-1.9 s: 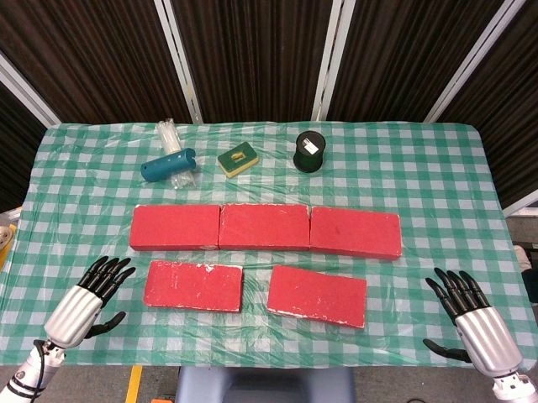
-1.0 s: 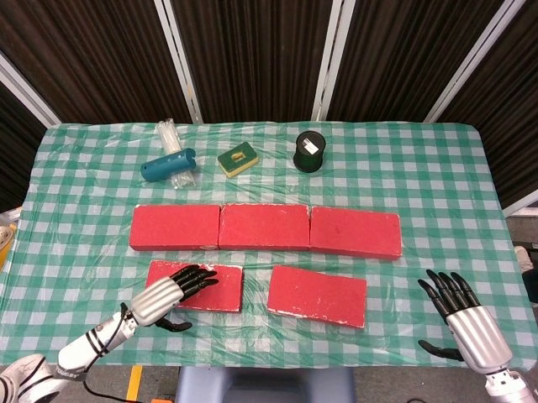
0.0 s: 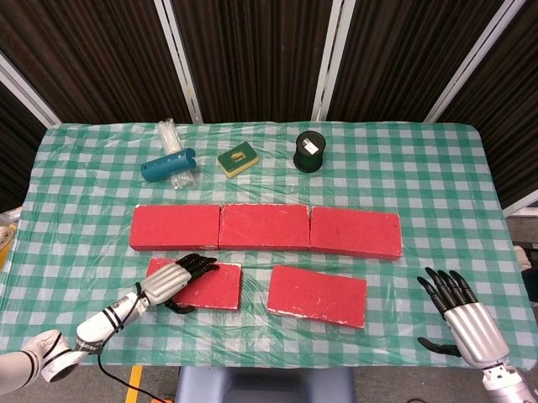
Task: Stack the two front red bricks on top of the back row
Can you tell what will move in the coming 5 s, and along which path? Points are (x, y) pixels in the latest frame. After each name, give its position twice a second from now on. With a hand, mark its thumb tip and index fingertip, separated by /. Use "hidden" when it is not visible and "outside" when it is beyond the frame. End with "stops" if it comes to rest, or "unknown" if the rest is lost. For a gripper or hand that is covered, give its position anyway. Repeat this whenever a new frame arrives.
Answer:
red brick with white chips: (192, 284) (191, 282) (200, 249) (219, 216) (226, 219) (225, 221) stops
left robot hand: (194, 308)/(219, 267) (192, 307)/(218, 263) (203, 276)/(228, 230) (223, 238)/(245, 192) (230, 242)/(252, 197) (229, 243)/(251, 199) (228, 244)/(250, 200) stops
right robot hand: (418, 339)/(418, 277) (417, 339)/(416, 278) (418, 334)/(418, 273) (420, 326)/(422, 266) stops

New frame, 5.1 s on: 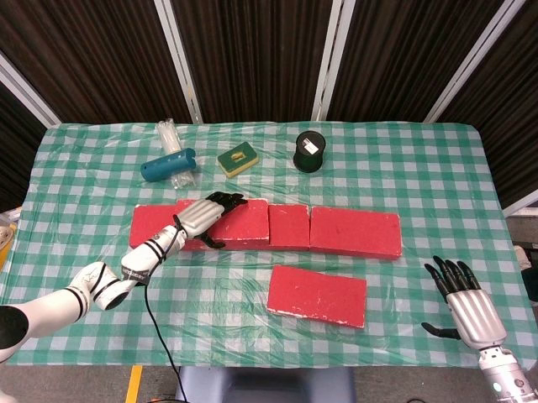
red brick with worn edge: (317, 296) (317, 296) (317, 296) (317, 296) (317, 296) (319, 291) (330, 260) (337, 212) (333, 213) (326, 222) (328, 221)
left robot hand: (224, 245)/(247, 201) (224, 251)/(248, 205) (148, 299)/(162, 252) (137, 303)/(149, 257) (135, 301)/(146, 255) (135, 301)/(146, 255) (132, 299)/(142, 253) (131, 296)/(141, 251) stops
right robot hand: (422, 324)/(425, 264) (414, 328)/(416, 268) (372, 338)/(368, 275) (335, 326)/(331, 269) (321, 323)/(319, 269) (325, 318)/(321, 265) (337, 289)/(335, 234) (345, 238)/(338, 186) (340, 236)/(332, 188) (335, 244)/(324, 197) (334, 243)/(326, 196)

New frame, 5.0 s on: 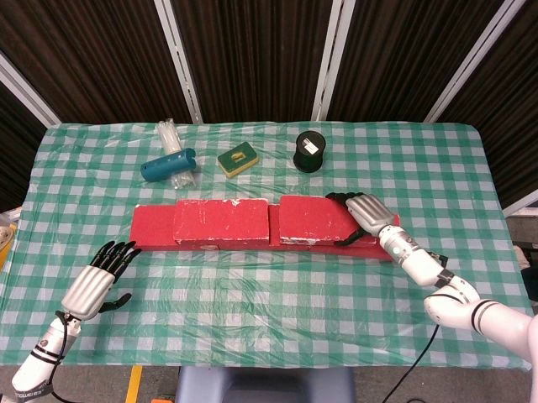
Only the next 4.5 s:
red brick with worn edge: (328, 221) (325, 222) (322, 222) (323, 222) (323, 222) (323, 222) (323, 222) (322, 222) (318, 223) (314, 223)
right robot hand: (334, 243)/(326, 196) (332, 245)/(324, 194) (330, 246)/(321, 195) (329, 246)/(321, 196) (332, 245)/(326, 194) (356, 240)/(354, 191) (381, 250)/(383, 216) (373, 258)/(374, 228) (362, 261)/(365, 228) (360, 262)/(361, 228)

